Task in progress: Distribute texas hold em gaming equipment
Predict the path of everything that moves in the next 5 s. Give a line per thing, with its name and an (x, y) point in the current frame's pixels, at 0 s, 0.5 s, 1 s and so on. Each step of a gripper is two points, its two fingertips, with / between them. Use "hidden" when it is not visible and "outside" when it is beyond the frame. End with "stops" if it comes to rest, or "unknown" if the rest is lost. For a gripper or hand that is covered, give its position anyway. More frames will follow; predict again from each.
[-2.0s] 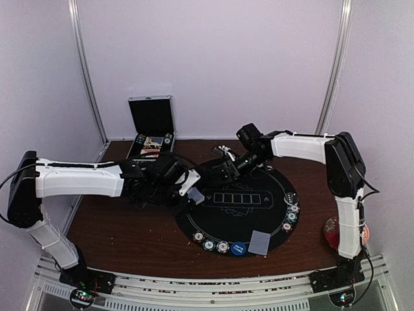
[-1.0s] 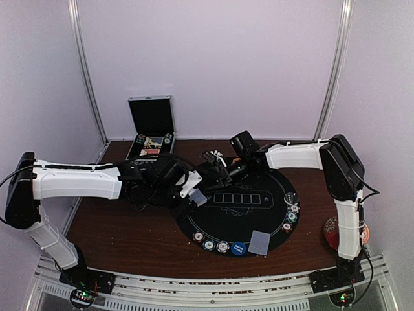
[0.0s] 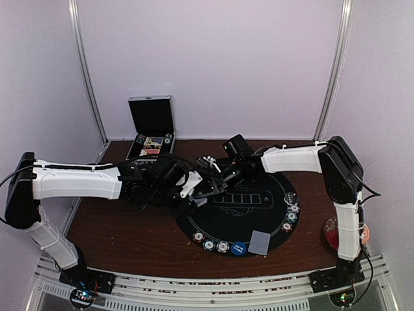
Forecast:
blue-backed playing card: (196, 197) (197, 197) (199, 197) (202, 197) (211, 192) (249, 177) (281, 184) (284, 181) (285, 183) stops
right gripper: (193, 185)/(197, 197) (197, 189)/(199, 195) (200, 190)/(202, 193) (201, 191)/(203, 193) (213, 184)/(214, 186) (252, 171)/(253, 173) (284, 179)/(285, 181) (287, 176)/(288, 178) (288, 178)/(289, 180) (291, 177)/(295, 180) (286, 163)/(293, 167)

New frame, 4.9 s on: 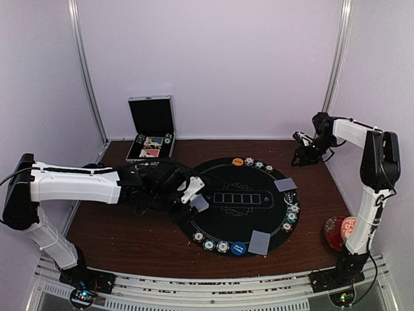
right gripper: (291, 163)/(298, 166) (255, 168)/(262, 175) (218, 174)/(225, 184) (195, 180)/(201, 192) (192, 187)/(197, 198) (193, 190)/(197, 198) (195, 193)/(198, 199) (195, 195)/(197, 199) (192, 196)/(194, 200) (196, 196)/(198, 199) (203, 195)/(204, 198)

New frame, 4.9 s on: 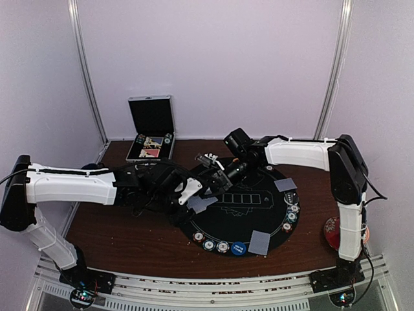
blue-backed playing card: (204, 200) (208, 198) (225, 166) (226, 153) (226, 155) (227, 160) (227, 161) (226, 161) (224, 160) (223, 161) (223, 164)
right gripper: (202, 195)/(204, 198) (206, 192)/(207, 195) (225, 162)/(226, 164) (227, 151)/(228, 153) (226, 153)/(227, 155) (225, 160)/(227, 162) (225, 162)/(227, 164) (225, 163)/(227, 165) (224, 162)/(226, 164) (223, 162)/(225, 165) (224, 160)/(229, 165)

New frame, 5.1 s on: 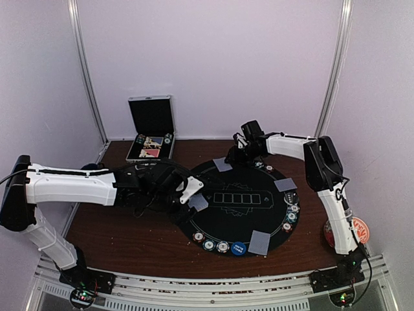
blue-backed playing card: (197, 202) (197, 202) (196, 199) (196, 199) (196, 199) (195, 199) (195, 197) (197, 197) (198, 196) (207, 187) (222, 173)
right gripper: (224, 160)/(230, 165) (225, 138)/(230, 144) (222, 161)/(235, 168) (212, 173)/(223, 182) (200, 182)/(208, 192) (191, 191)/(195, 200) (192, 191)/(194, 194) (196, 190)/(197, 193) (199, 188)/(200, 191) (213, 175)/(214, 178) (229, 164)/(231, 167)

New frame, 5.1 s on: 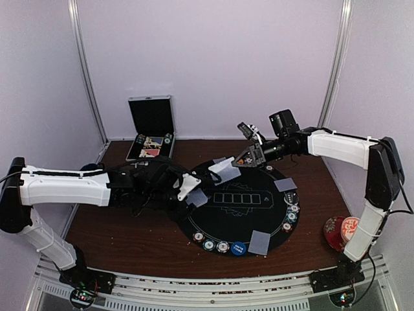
blue-backed playing card: (224, 171) (252, 206) (267, 231) (263, 235) (261, 239) stops
right gripper: (232, 163)/(233, 165) (255, 196)/(257, 198) (267, 220)/(269, 222) (261, 225)/(264, 227) (258, 227)/(263, 228) (257, 217)/(267, 218) (235, 173)/(253, 181) (201, 177)/(212, 189) (191, 189)/(196, 197) (193, 190)/(195, 193) (199, 190)/(200, 193)

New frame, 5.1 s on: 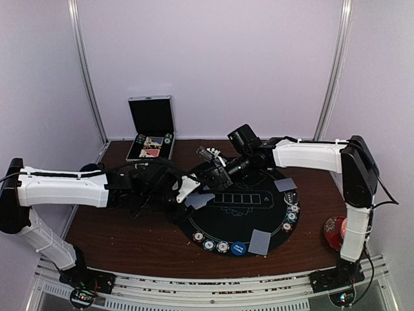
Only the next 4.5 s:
blue-backed playing card: (201, 195) (202, 196) (227, 186) (263, 182) (281, 182) (284, 181) stops
right gripper: (201, 190)/(202, 193) (202, 190)/(203, 192) (228, 179)/(230, 182) (266, 175)/(267, 177) (283, 176)/(284, 178) (286, 175)/(288, 177) (289, 176)/(292, 178) (290, 167)/(296, 169) (263, 163)/(273, 168) (214, 172)/(228, 181)

